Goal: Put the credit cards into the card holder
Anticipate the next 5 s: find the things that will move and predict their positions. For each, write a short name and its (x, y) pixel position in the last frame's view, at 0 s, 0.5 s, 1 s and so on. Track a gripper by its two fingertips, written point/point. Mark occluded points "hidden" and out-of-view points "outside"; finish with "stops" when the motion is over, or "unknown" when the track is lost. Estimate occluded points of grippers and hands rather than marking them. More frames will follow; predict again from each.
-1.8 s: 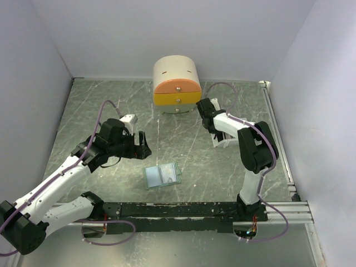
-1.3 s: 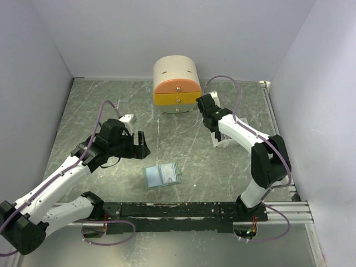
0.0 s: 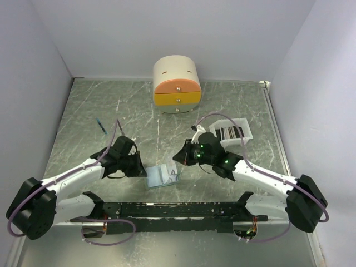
silver credit card: (172, 168) (169, 170) (167, 172) stops
robot's right gripper: (173, 158)/(174, 158) (165, 163)/(165, 163) (167, 164)/(168, 164) (168, 164)/(169, 164) (167, 164)/(167, 164) (167, 166)/(168, 166) stops

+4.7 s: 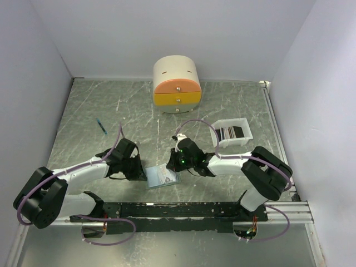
silver credit card: (166, 174) (165, 174) (166, 174) (166, 175) (166, 175) (166, 175) (166, 176) (165, 177) (163, 177) (161, 178) (159, 178)
robot's right gripper: (167, 167)/(167, 166) (167, 167)/(167, 167) (167, 167)/(168, 167) (167, 168)/(167, 168) (168, 166)/(168, 166) (168, 168)/(169, 168) (170, 169)/(170, 170) (167, 170)/(169, 170) (166, 170)/(172, 171) (161, 173)/(168, 173) (159, 175)/(164, 175)

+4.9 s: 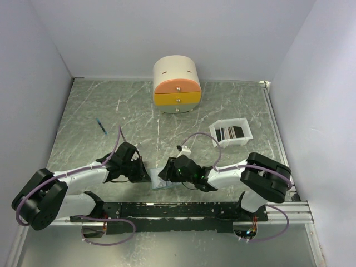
robot's left gripper: (151, 180)/(151, 180) (149, 181)/(150, 181) (142, 156)/(157, 154) (135, 152)/(150, 154) (132, 150)/(147, 153) (129, 150)/(144, 154) stops
robot's right gripper: (159, 175)/(164, 175) (157, 174)/(163, 173) (163, 156)/(171, 155) (200, 121)/(209, 120) (220, 120)/(229, 119) (220, 129)/(224, 128) (219, 132)/(223, 132) (221, 132)/(225, 131) (224, 130)/(225, 130) (225, 124)/(226, 124) (221, 130)/(226, 130)

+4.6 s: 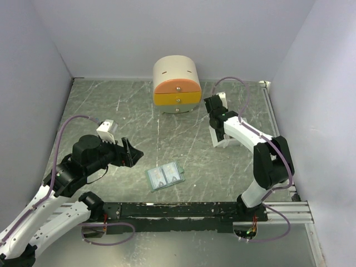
robot's right gripper: (224, 124)/(225, 124) (221, 131)/(227, 130) (220, 130)/(225, 129) (224, 131)/(226, 131) (231, 128)/(232, 128) (235, 130)/(236, 129) (237, 127)/(238, 127) (236, 126)/(238, 126) (236, 126)/(238, 126) (229, 126)/(232, 126) (226, 120)/(231, 122)

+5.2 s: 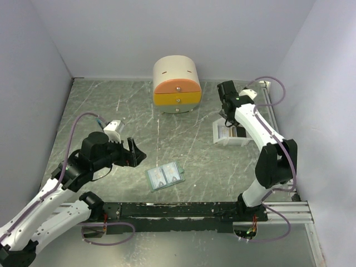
white card tray: (232, 132) (232, 132) (228, 132) (223, 133) (222, 134) stops
robot's right gripper: (228, 117)/(236, 122) (233, 133)/(238, 140) (230, 136)/(232, 138) (228, 140)/(232, 144) (224, 120)/(236, 122) (222, 132)/(231, 129) (220, 129)/(230, 125) (223, 126)/(224, 125) (223, 127)/(225, 126) (221, 129)/(227, 127) (221, 130)/(227, 127)

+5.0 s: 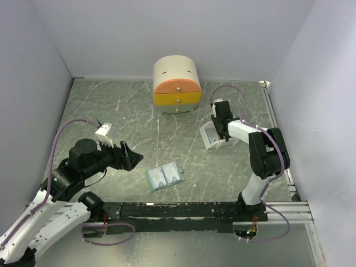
black credit card: hidden hidden hidden hidden hidden (225, 131) (225, 130) (226, 127) (226, 120) (221, 118) (196, 124)
robot's left gripper: (129, 152)/(143, 156) (129, 152)/(144, 156) (129, 152)/(144, 156) (129, 152)/(144, 156) (129, 152)/(143, 156) (129, 152)/(143, 156) (129, 152)/(143, 156) (129, 152)/(144, 156) (129, 152)/(144, 156) (129, 152)/(144, 156) (140, 152)/(152, 154)
robot's right gripper: (221, 130)/(226, 128) (226, 125)/(227, 125) (227, 125)/(228, 125) (226, 125)/(226, 124) (225, 124)/(226, 124) (226, 124)/(226, 124) (225, 126)/(226, 126) (226, 125)/(227, 125) (231, 122)/(231, 122) (230, 116)/(230, 116) (196, 115)/(196, 115)

